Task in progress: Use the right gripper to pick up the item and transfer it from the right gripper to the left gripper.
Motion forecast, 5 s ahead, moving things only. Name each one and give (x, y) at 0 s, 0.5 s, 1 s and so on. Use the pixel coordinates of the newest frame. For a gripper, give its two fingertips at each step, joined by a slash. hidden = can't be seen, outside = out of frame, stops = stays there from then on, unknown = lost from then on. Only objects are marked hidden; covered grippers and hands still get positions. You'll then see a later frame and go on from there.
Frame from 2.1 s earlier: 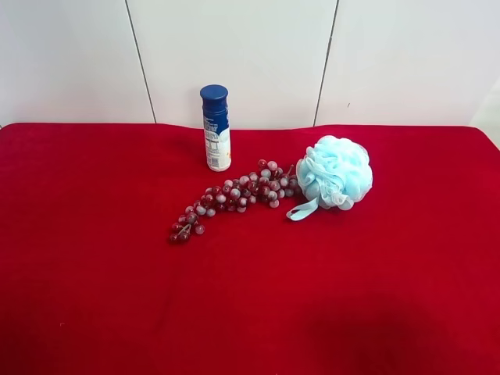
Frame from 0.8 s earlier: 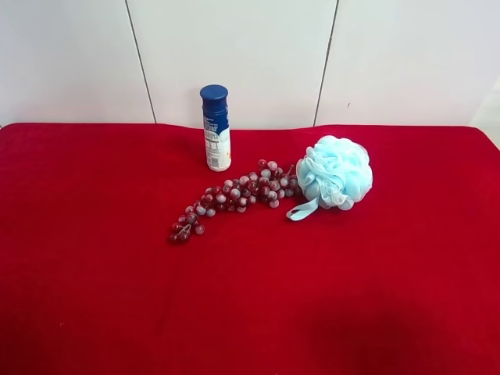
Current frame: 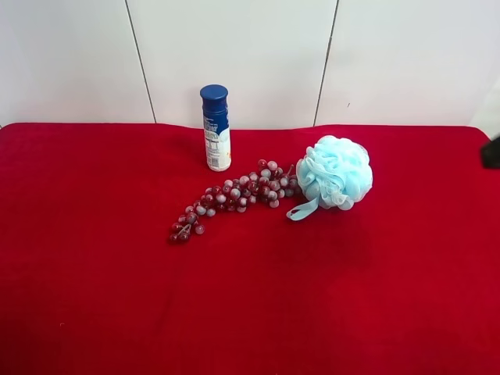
light blue bath pouf: (334, 173) (334, 173) (334, 173) (335, 173) (336, 173) (337, 168) (332, 146) (288, 119) (222, 96) (172, 87) (184, 131)
right gripper: (483, 165)/(498, 168) (413, 150)/(475, 146) (378, 151)/(433, 150) (352, 156)/(387, 159) (327, 162)/(341, 169) (331, 158)/(337, 161) (327, 132)/(333, 136) (286, 101)/(292, 105) (221, 73)/(228, 78) (171, 60)/(179, 66) (179, 106)/(186, 112)

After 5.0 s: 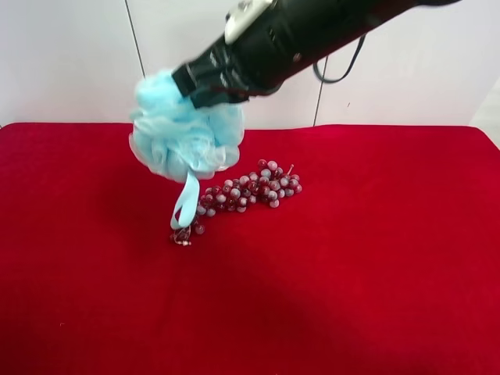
light blue bath pouf: (186, 129) (156, 155) (146, 155) (141, 153) (131, 134) (153, 132) (162, 125) (164, 122) stops
left gripper: outside outside outside (41, 177)/(2, 159) (103, 147)/(61, 122) (157, 165)/(115, 129) (163, 157)/(144, 138) (156, 149)/(150, 141) stops
right gripper: (180, 104)/(187, 109) (161, 133)/(167, 139) (154, 134)/(160, 140) (149, 129)/(155, 135) (139, 107)/(145, 113) (140, 108)/(146, 114) (140, 106)/(146, 112) (138, 104)/(145, 110) (135, 96)/(149, 108) (145, 95)/(161, 111) (161, 97)/(177, 116)

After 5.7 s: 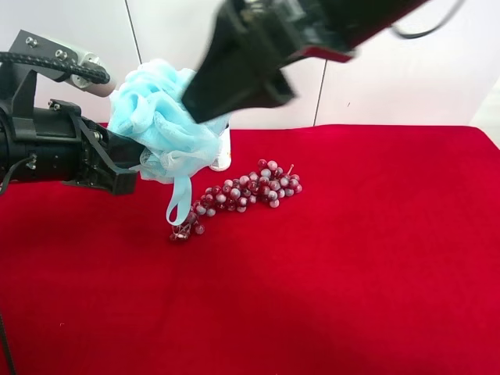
light blue bath pouf: (170, 123) (170, 123) (170, 123) (170, 123) (162, 118) (180, 120) (127, 121) (117, 158) (129, 175) (136, 177) (134, 177)
left gripper: (157, 149)/(152, 142) (157, 149)/(152, 142) (157, 149)/(152, 142) (157, 149)/(152, 142) (150, 143)/(145, 136) (168, 142)/(164, 136) (120, 138)/(117, 132) (113, 165)/(110, 159) (124, 179)/(120, 168) (130, 183)/(123, 163) (129, 181)/(123, 161)

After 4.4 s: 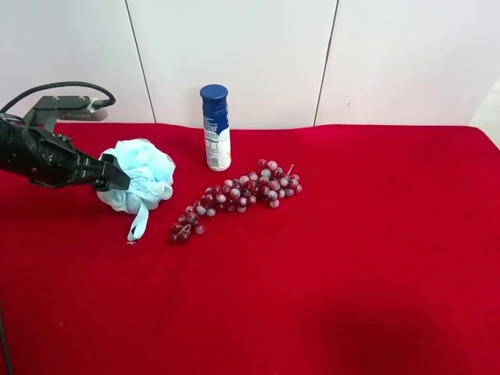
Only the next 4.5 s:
left gripper: (130, 183)/(123, 163) (129, 181)/(123, 162) (125, 174)/(109, 156) (70, 186)/(44, 169) outside outside outside outside outside outside

